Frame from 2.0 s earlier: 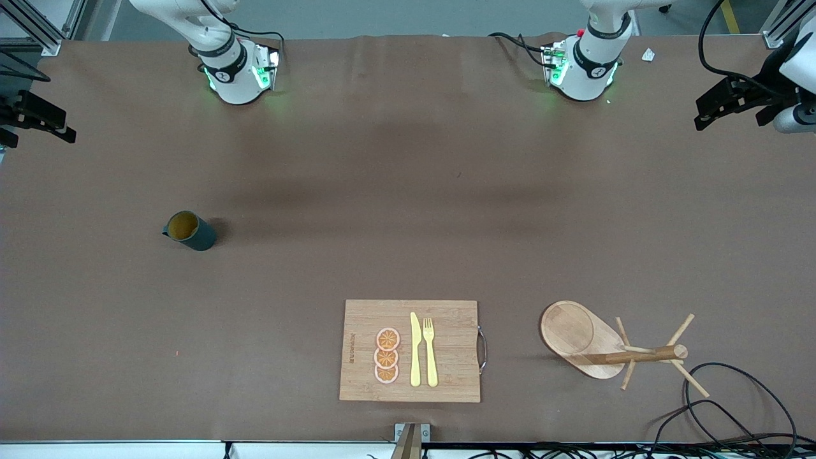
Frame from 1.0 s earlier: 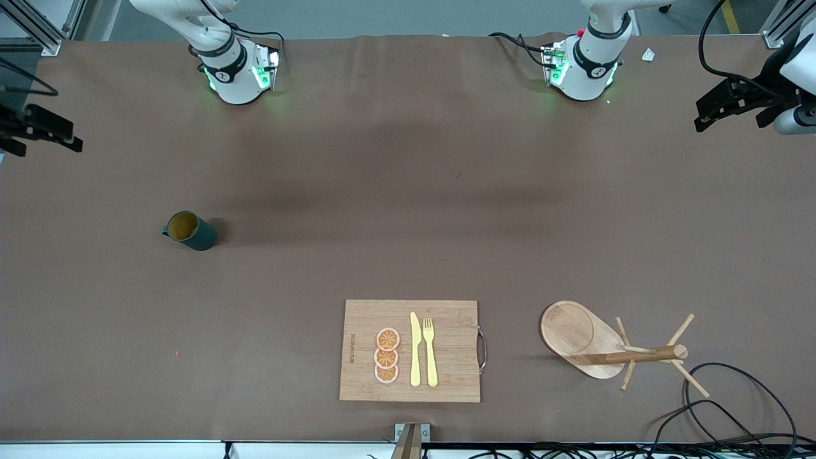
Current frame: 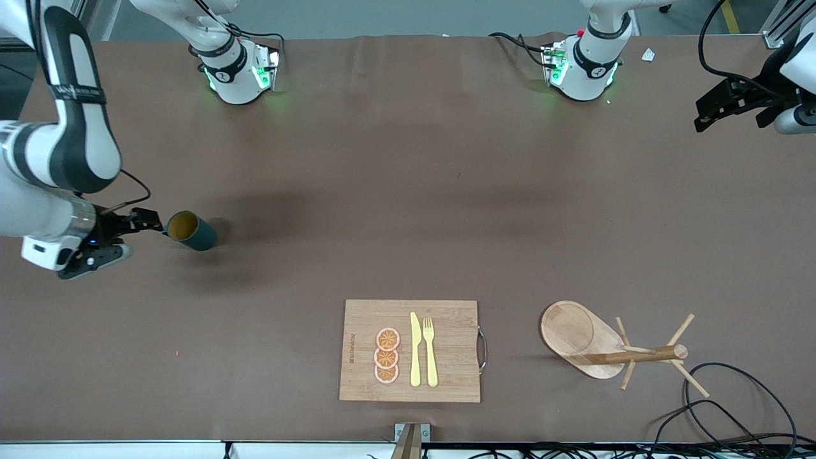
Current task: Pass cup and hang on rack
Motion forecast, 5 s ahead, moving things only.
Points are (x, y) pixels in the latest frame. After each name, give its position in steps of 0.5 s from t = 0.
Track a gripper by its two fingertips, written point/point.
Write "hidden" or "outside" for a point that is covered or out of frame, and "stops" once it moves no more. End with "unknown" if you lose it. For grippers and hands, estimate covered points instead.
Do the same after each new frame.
dark teal cup: (190, 231) (193, 231) (195, 229) (197, 228) (209, 223) (296, 216) (338, 218) (381, 221) (420, 223) stops
robot's left gripper: (698, 128)/(755, 123) (703, 127)/(760, 123) (706, 127)/(763, 122) (713, 119)/(770, 113) (713, 114)/(771, 107) (716, 114)/(774, 107) (718, 118)/(775, 111) (723, 119)/(780, 112) (723, 129)/(780, 122) (697, 137)/(754, 133) (667, 170)/(723, 168)
robot's right gripper: (124, 243)/(159, 228) (151, 247)/(182, 227) (164, 242)/(190, 224) (178, 235)/(183, 231) (187, 230)/(189, 229) (284, 214)/(286, 214) (359, 211)/(361, 211) (394, 215)/(395, 216) (407, 214)/(408, 215) (412, 211)/(413, 212) (405, 211)/(418, 214)

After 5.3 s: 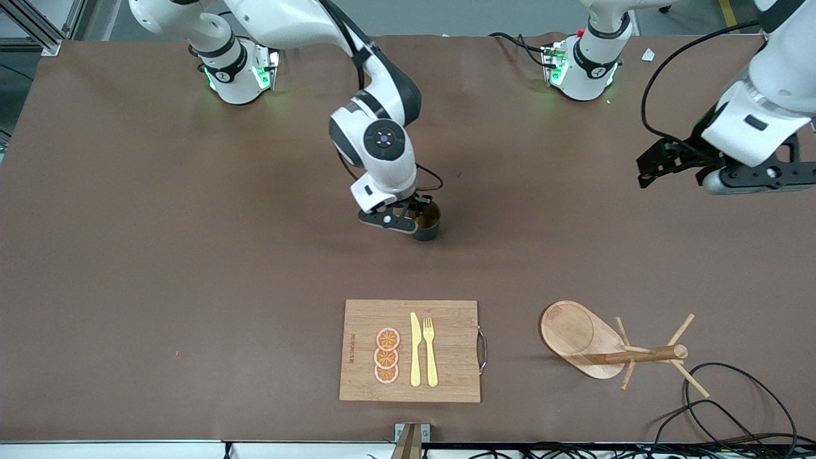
robot's left gripper: (641, 184)/(694, 182) (589, 178)/(640, 173) (520, 164)/(569, 153) (451, 152)/(494, 137) (408, 162)/(445, 143) (375, 175)/(410, 160) (378, 190)/(407, 171) (389, 207)/(413, 188) (395, 212)/(417, 194) (399, 208)/(418, 190) (403, 207)/(421, 191)
robot's right gripper: (390, 208)/(415, 213) (275, 218)/(316, 215) (137, 228)/(181, 222) (70, 212)/(118, 207) (46, 206)/(96, 204) (40, 207)/(92, 204) (45, 196)/(95, 193) (31, 174)/(83, 172) (31, 150)/(83, 149) stops

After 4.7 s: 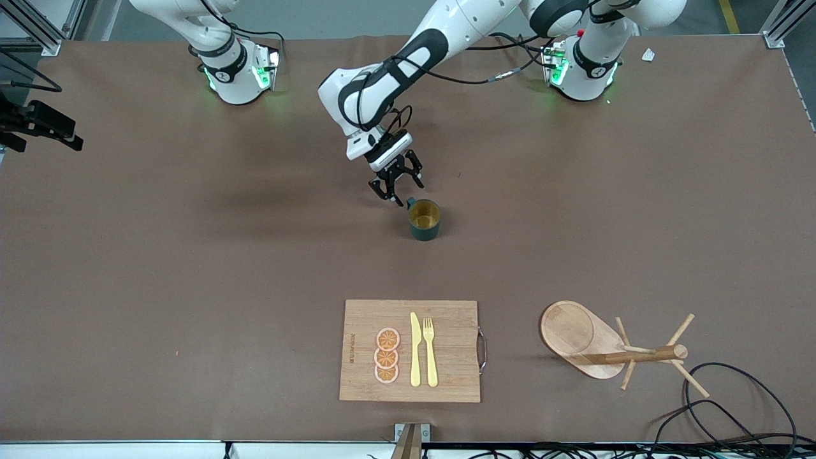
dark teal cup: (423, 219) (423, 219) (423, 219) (426, 221) (424, 222) (426, 223) (443, 228) (497, 250) (548, 273) (575, 288) (586, 294)
robot's left gripper: (402, 204)/(421, 187) (403, 208)/(421, 193) (408, 213)/(423, 200) (411, 213)/(421, 205) (412, 213)/(418, 208) (409, 216)/(415, 211) (421, 219)/(426, 212) (481, 239)/(486, 231) (534, 263)/(536, 254) (569, 280)/(569, 270) (588, 286)/(586, 275)

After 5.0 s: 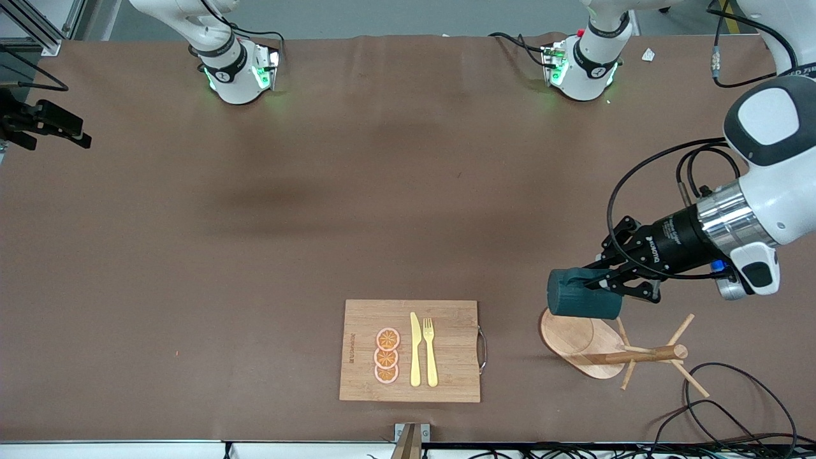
dark teal cup: (585, 293) (608, 317) (603, 331) (608, 339) (614, 344) (619, 348) stops
robot's left gripper: (587, 286)/(585, 275) (621, 310)/(617, 299) (616, 324)/(612, 313) (622, 334)/(618, 323) (630, 340)/(626, 329) (634, 344)/(630, 334) (633, 346)/(628, 335) (639, 347)/(634, 336) (640, 349)/(633, 334) (661, 361)/(642, 316) (650, 319)/(652, 279)

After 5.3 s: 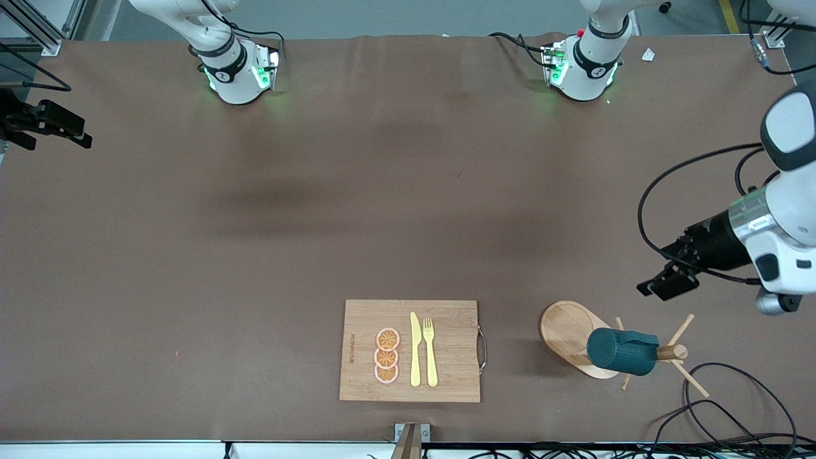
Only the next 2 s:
robot's left gripper: (643, 289)/(663, 256) (657, 238)/(697, 215) (692, 180)/(747, 167) (710, 135)/(764, 130) (677, 129)/(731, 127)

